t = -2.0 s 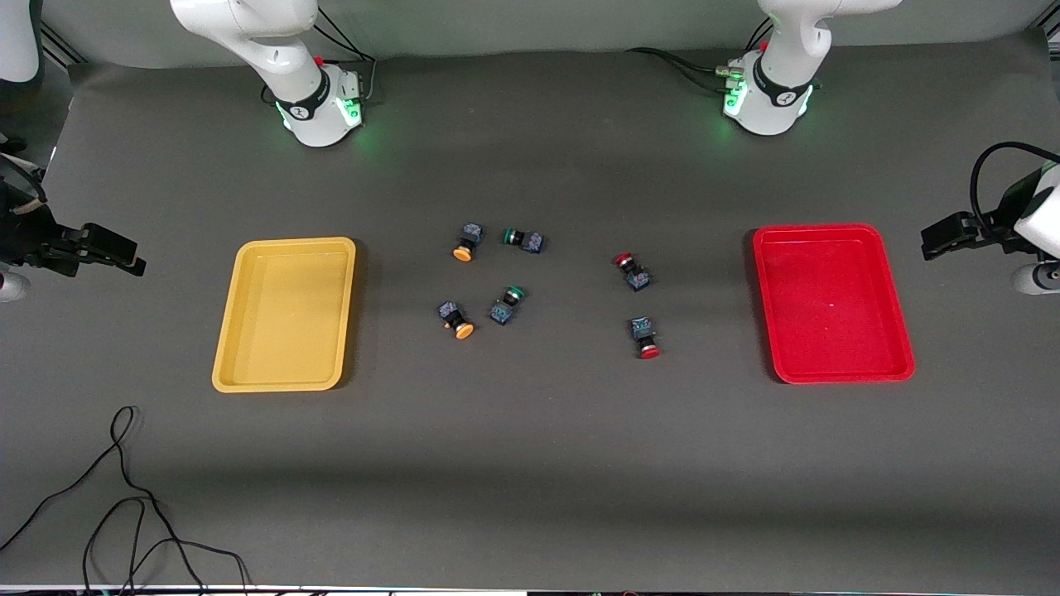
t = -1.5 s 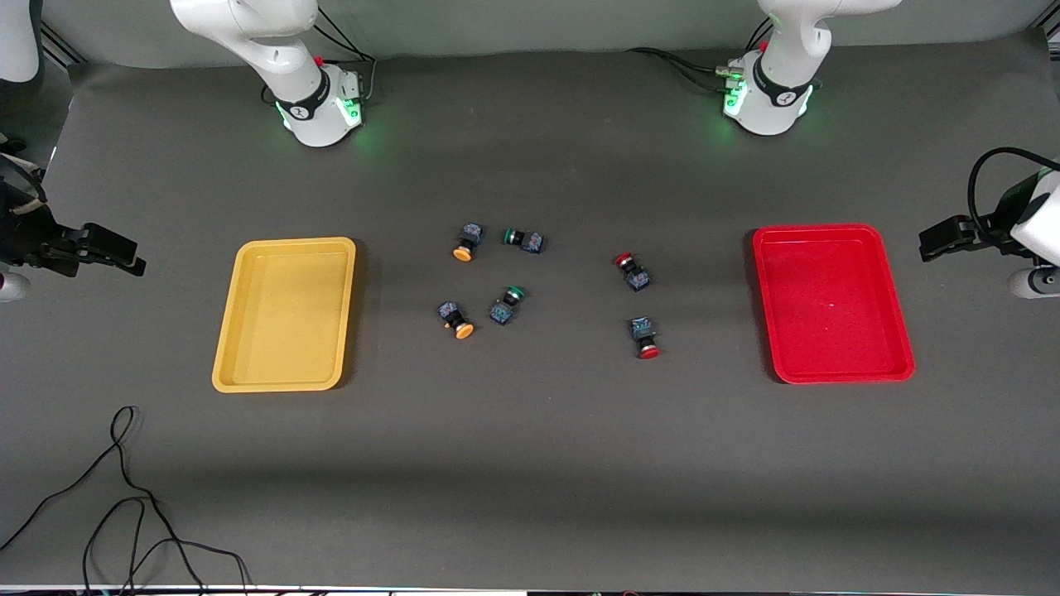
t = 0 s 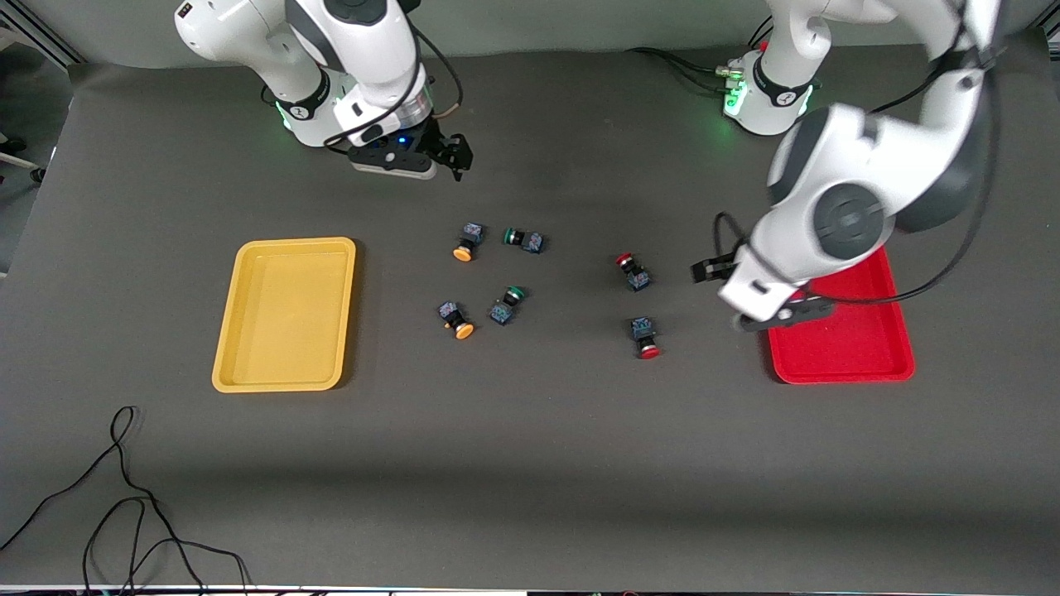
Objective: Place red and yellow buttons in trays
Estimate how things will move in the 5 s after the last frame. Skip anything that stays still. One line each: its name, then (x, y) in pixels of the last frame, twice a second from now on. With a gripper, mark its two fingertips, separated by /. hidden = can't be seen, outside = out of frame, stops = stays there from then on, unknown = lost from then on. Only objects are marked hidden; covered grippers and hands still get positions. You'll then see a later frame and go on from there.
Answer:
yellow push button: (469, 242) (469, 242) (469, 242) (469, 242) (469, 240) hidden (308, 268) (219, 303) (249, 313) (261, 320) (262, 320)
red push button: (633, 272) (633, 272) (633, 272) (632, 271) (649, 261) (748, 236) (863, 228) (834, 255) (812, 273) (805, 276) hidden
robot's left gripper: (705, 276)/(759, 265) (653, 304)/(696, 287) (628, 292)/(666, 277) (622, 281)/(651, 268) (628, 272)/(644, 265) (759, 242)/(780, 235) (868, 234)/(891, 228) (821, 261)/(840, 257) (803, 274)/(822, 269) (775, 280)/(821, 265) (675, 325)/(718, 302)
robot's right gripper: (409, 171)/(457, 178) (434, 205)/(473, 223) (448, 237)/(482, 256) (452, 244)/(477, 256) (455, 246)/(469, 251) (433, 229)/(450, 232) (298, 279)/(317, 277) (211, 316)/(229, 313) (247, 320)/(262, 317) (238, 332)/(271, 324) (213, 340)/(261, 328)

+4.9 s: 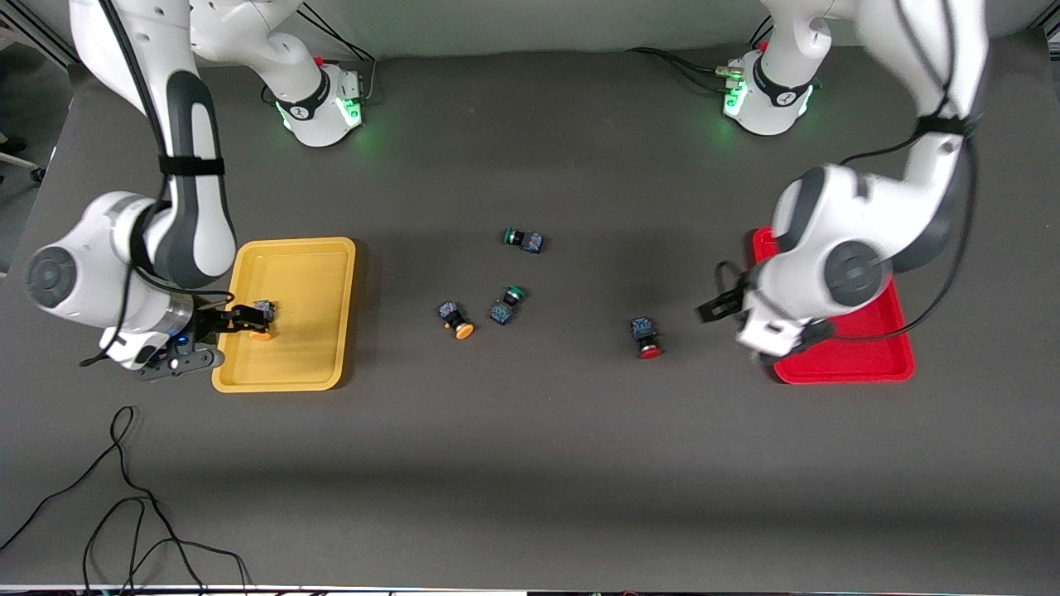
yellow push button: (455, 320) (455, 320) (455, 320) hidden hidden (455, 313) (426, 303) (322, 307) (295, 311) (316, 316) (316, 316)
red push button: (644, 338) hidden hidden hidden (725, 308) (878, 264) (892, 262) (858, 287) (845, 301) stops
robot's left gripper: (708, 310)/(753, 289) (626, 350)/(666, 330) (623, 353)/(659, 336) (637, 348)/(654, 341) (690, 336)/(709, 328) (886, 267)/(912, 263) (887, 269)/(909, 267) (846, 299)/(865, 298) (845, 311)/(877, 308) (890, 284)/(946, 280) (933, 256)/(1001, 249)
robot's right gripper: (215, 339)/(261, 329) (291, 335)/(339, 315) (418, 325)/(456, 297) (438, 340)/(472, 314) (443, 343)/(472, 322) (450, 332)/(466, 322) (432, 310)/(451, 302) (300, 324)/(321, 322) (287, 327)/(306, 325) (294, 329)/(325, 327) (260, 334)/(305, 328)

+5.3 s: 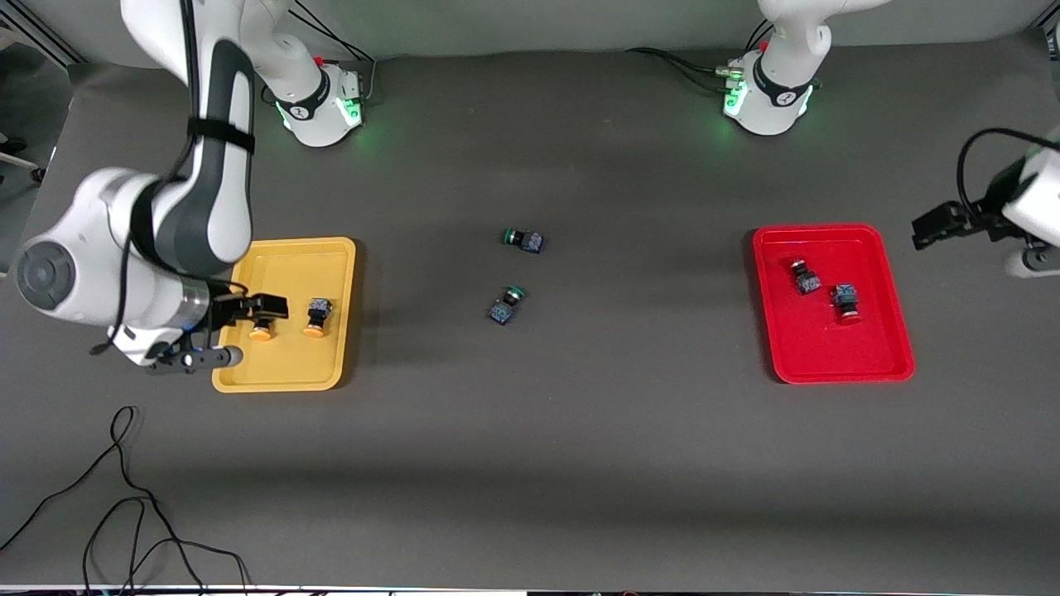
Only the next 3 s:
robot's right gripper: (235, 320)/(284, 313) (224, 289)/(282, 286) (187, 269)/(248, 270) (138, 246)/(198, 246) (98, 241)/(159, 244) (92, 241)/(154, 244) (83, 245)/(146, 245)

